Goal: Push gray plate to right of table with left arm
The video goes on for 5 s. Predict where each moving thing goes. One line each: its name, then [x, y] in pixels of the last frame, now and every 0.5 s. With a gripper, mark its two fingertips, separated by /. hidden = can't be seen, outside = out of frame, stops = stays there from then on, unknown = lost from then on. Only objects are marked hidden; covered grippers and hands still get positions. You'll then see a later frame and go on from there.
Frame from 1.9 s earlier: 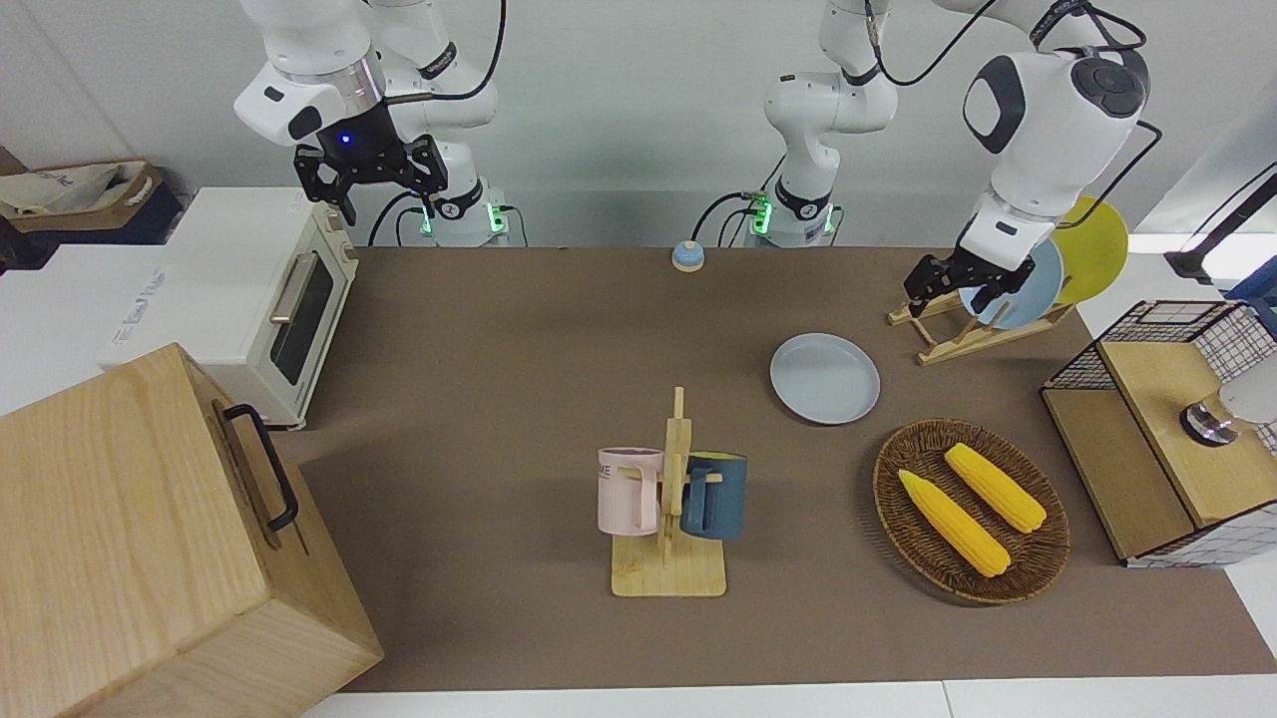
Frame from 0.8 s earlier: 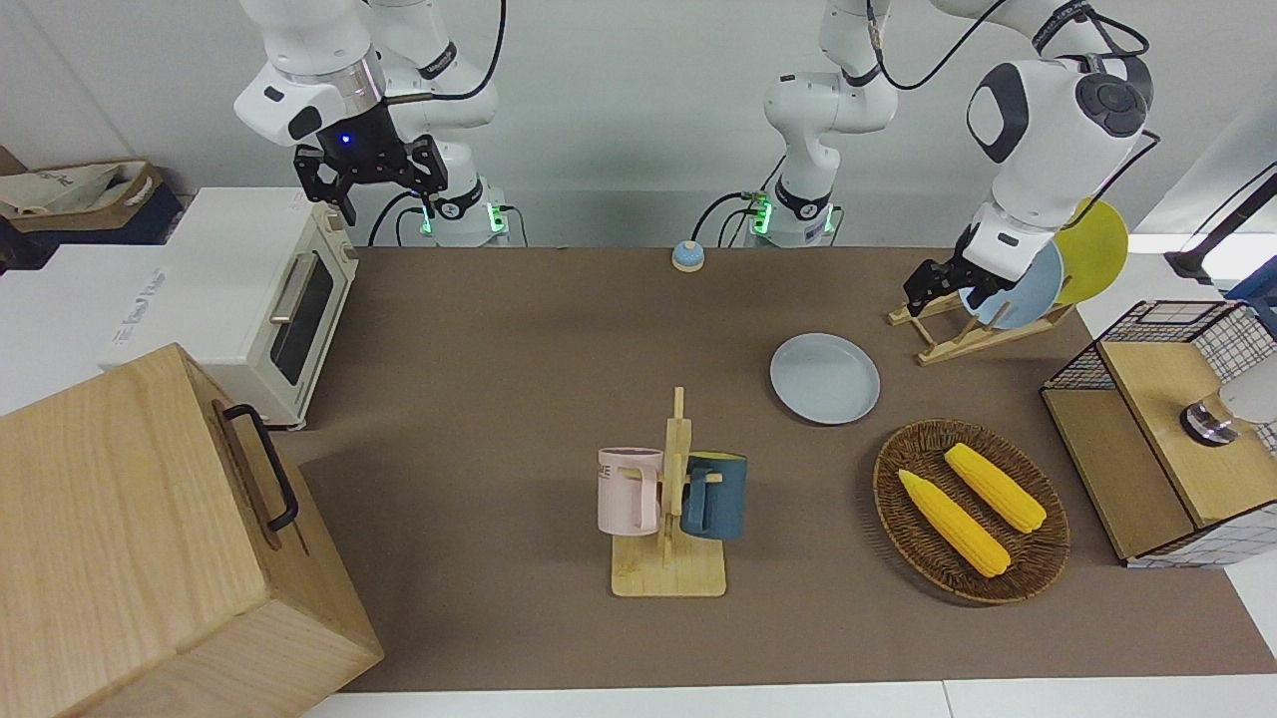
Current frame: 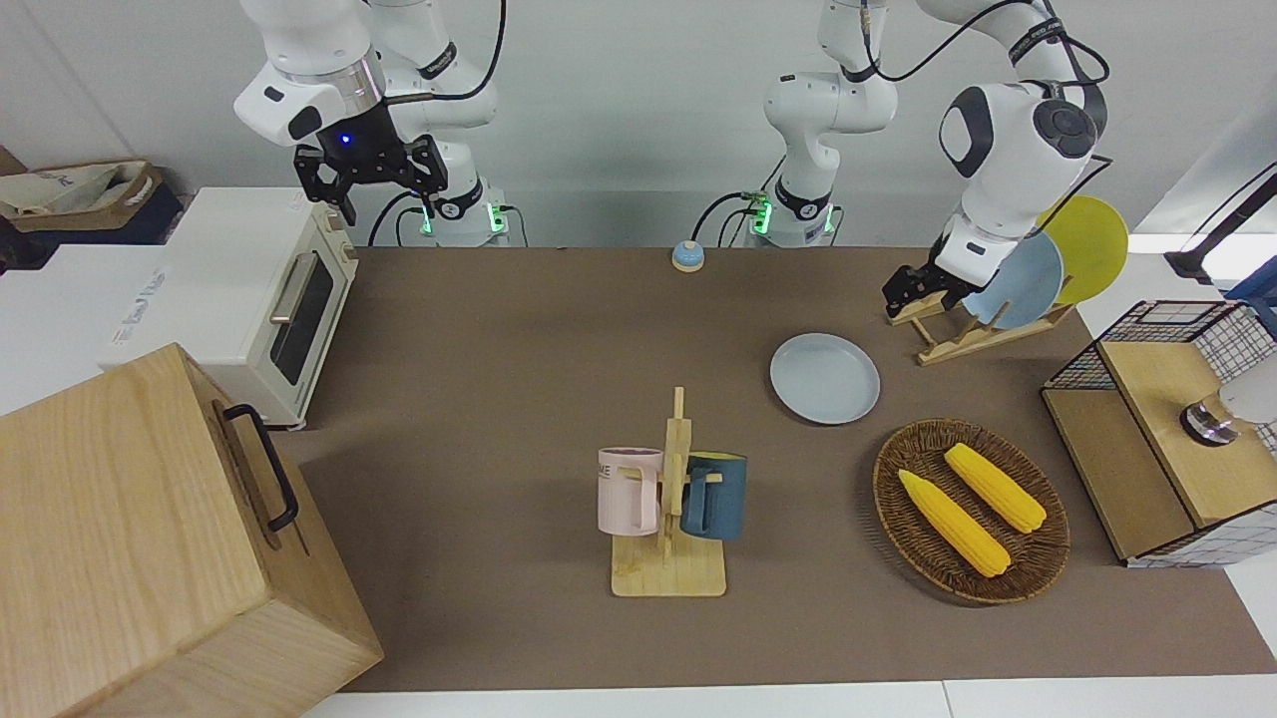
gray plate: [824, 379] [824, 379] [824, 379] [824, 379] [821, 372] [818, 365] [813, 367] [775, 371] [730, 373] [675, 374] [619, 376]
robot's left gripper: [892, 313]/[943, 306] [872, 332]/[918, 323] [855, 343]/[898, 334] [851, 357]/[893, 348] [851, 359]/[889, 351] [861, 358]/[865, 358] [859, 358]/[860, 358] [815, 357]/[817, 356] [769, 355]/[770, 355] [715, 356]/[717, 355] [660, 357]/[662, 356]

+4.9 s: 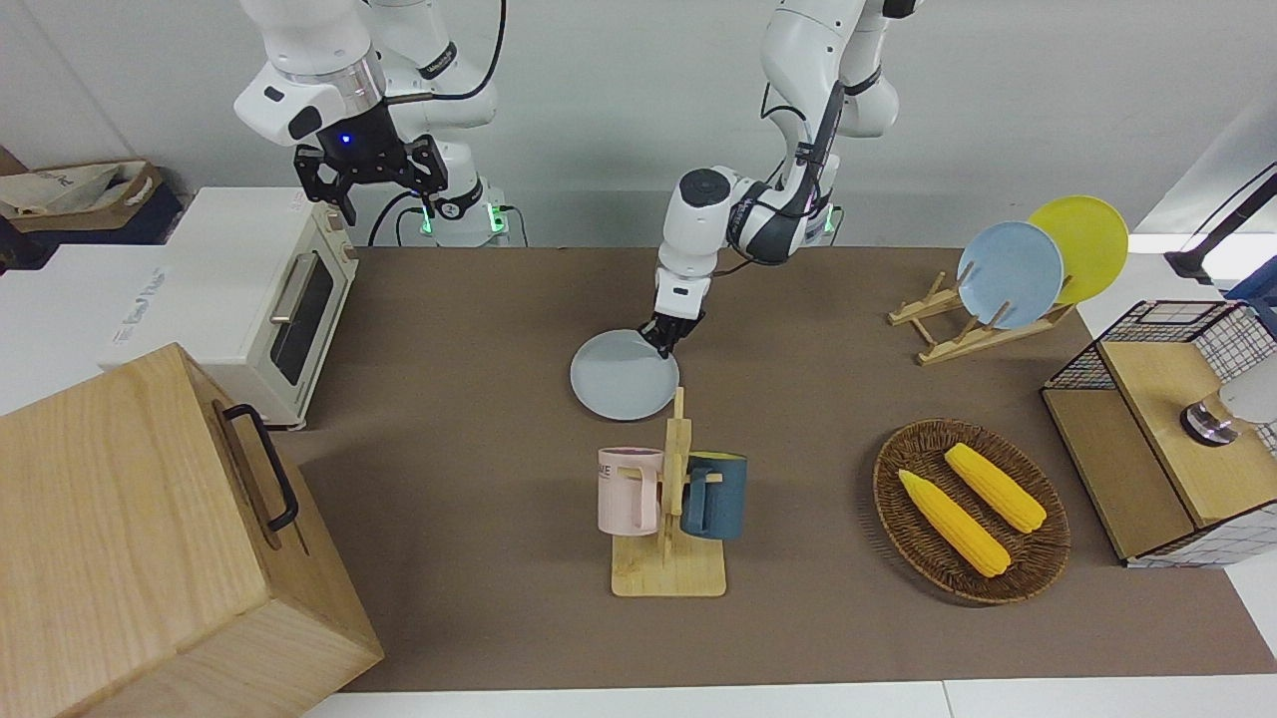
gray plate: [625, 375] [582, 379] [543, 383] [531, 381] [519, 380] stops
robot's left gripper: [665, 355]/[666, 355] [626, 360]/[628, 360] [583, 361]/[584, 360] [558, 359]/[560, 358] [553, 358]/[555, 358] [552, 367]/[567, 359] [558, 378]/[597, 352] [617, 378]/[662, 350] [687, 350]/[738, 328] [774, 315]/[831, 297] [852, 300]/[912, 286]

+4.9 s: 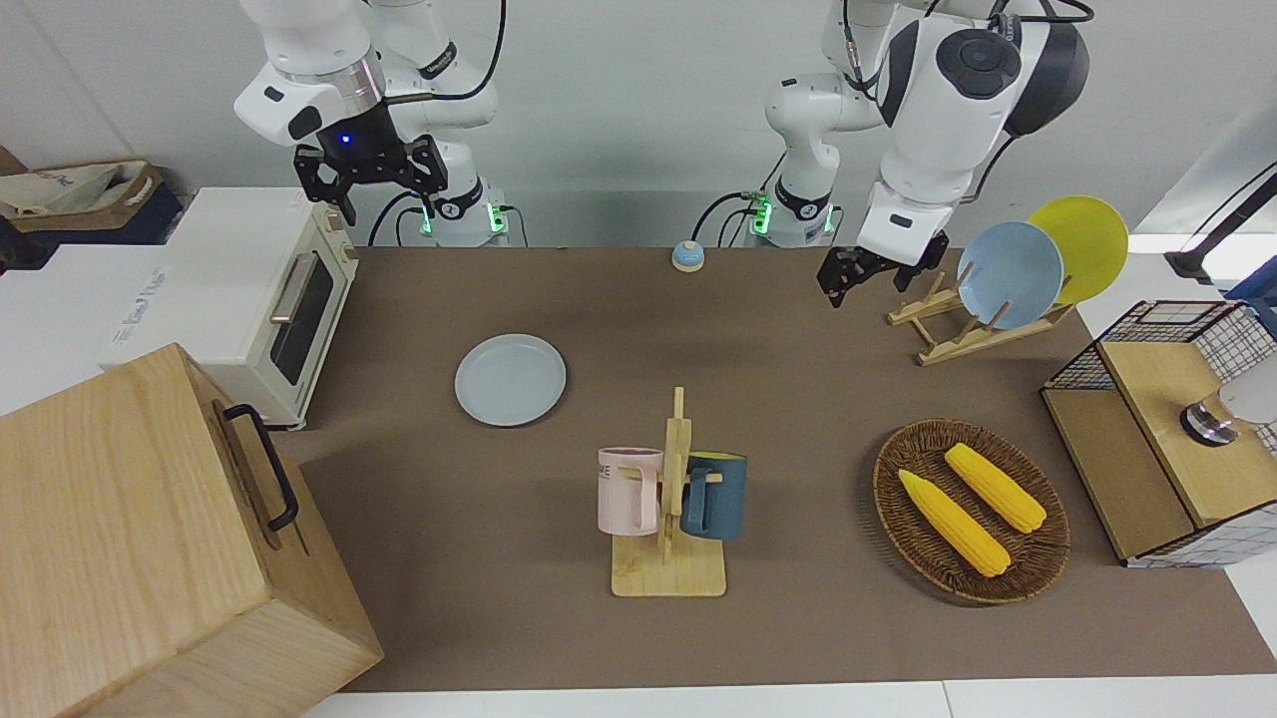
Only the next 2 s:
robot's left gripper: [835, 303]/[894, 287] [904, 299]/[964, 287] [954, 299]/[1014, 295] [912, 281]/[975, 281] [900, 257]/[963, 255]

